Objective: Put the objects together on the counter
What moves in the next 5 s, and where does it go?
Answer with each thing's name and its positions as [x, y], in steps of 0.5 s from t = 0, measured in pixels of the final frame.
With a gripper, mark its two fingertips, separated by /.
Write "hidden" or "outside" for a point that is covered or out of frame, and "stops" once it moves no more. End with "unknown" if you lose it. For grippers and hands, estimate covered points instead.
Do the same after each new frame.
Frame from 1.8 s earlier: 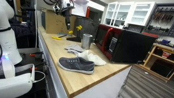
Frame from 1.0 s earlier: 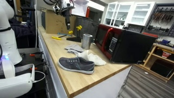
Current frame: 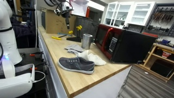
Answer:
gripper: [69, 29]/[69, 29] [72, 27]/[73, 27] [74, 26]/[77, 25] [77, 24]/[80, 23] [78, 26]/[82, 24] [80, 27]/[82, 26] [80, 26]/[81, 26] [80, 26]/[81, 26] [79, 23]/[81, 23] [80, 22]/[81, 21] [78, 23]/[83, 21]

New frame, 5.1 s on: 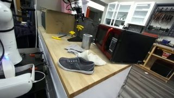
large yellow T-handle hex key: [80, 30] [80, 30] [80, 30] [80, 30] [81, 30] [80, 30] [78, 28] [77, 26] [77, 26] [77, 23] [77, 20]
medium yellow T-handle hex key: [79, 32] [79, 32] [79, 32] [79, 32] [79, 32] [79, 31] [77, 30] [76, 29] [76, 28] [76, 29] [77, 30]
gripper: [78, 23]/[83, 22] [77, 25]/[82, 24] [78, 25]/[82, 24] [79, 27]/[82, 26] [80, 27]/[81, 26] [80, 26]/[81, 26] [78, 25]/[80, 25] [77, 22]/[78, 22] [77, 20]/[78, 20] [77, 24]/[78, 23] [78, 20]/[79, 20]

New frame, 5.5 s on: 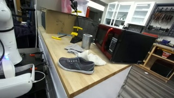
large yellow T-handle hex key: [77, 17] [74, 20] [71, 24] [68, 28] [74, 30] [80, 31] [81, 37] [81, 41] [77, 48] stops
gripper: [76, 12]/[77, 11] [72, 8]/[72, 8] [68, 15]/[69, 15] [67, 23]/[68, 24] [72, 25]/[73, 26] [77, 27]/[77, 28] [78, 32]/[78, 33] [78, 37]/[78, 38] [77, 37]/[77, 39] [74, 31]/[76, 34] [72, 22]/[75, 22]

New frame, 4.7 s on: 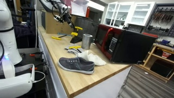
gripper: [73, 28]/[75, 30] [72, 21]/[75, 21] [72, 22]/[74, 20] [73, 23]/[75, 21] [78, 21]/[79, 19] [80, 24]/[81, 22] [79, 25]/[81, 23] [79, 27]/[82, 25] stops

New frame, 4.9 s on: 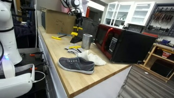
medium yellow T-handle hex key: [77, 32] [77, 32] [77, 32] [77, 31] [76, 31] [75, 31] [75, 30] [75, 29] [75, 29] [75, 27] [76, 26]
gripper: [78, 27]/[81, 25] [78, 27]/[81, 25] [78, 27]/[81, 26] [77, 29]/[80, 27] [77, 30]/[79, 29] [76, 30]/[77, 29] [74, 29]/[75, 29] [75, 28]/[75, 28] [75, 28]/[75, 27] [75, 26]/[75, 26] [76, 24]/[76, 24]

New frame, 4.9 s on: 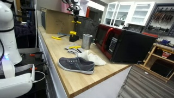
medium yellow T-handle hex key: [76, 26] [78, 24] [78, 26] [74, 29] [71, 32] [74, 35] [79, 37] [79, 39] [75, 39] [73, 41] [72, 41]
gripper: [76, 24]/[76, 24] [78, 22]/[78, 22] [77, 24]/[77, 24] [70, 29]/[71, 29] [70, 31]/[70, 32] [77, 32]/[77, 33] [81, 37]/[81, 38] [79, 36]/[79, 37] [74, 38]/[74, 38] [73, 39]/[72, 40] [72, 39]/[71, 40]

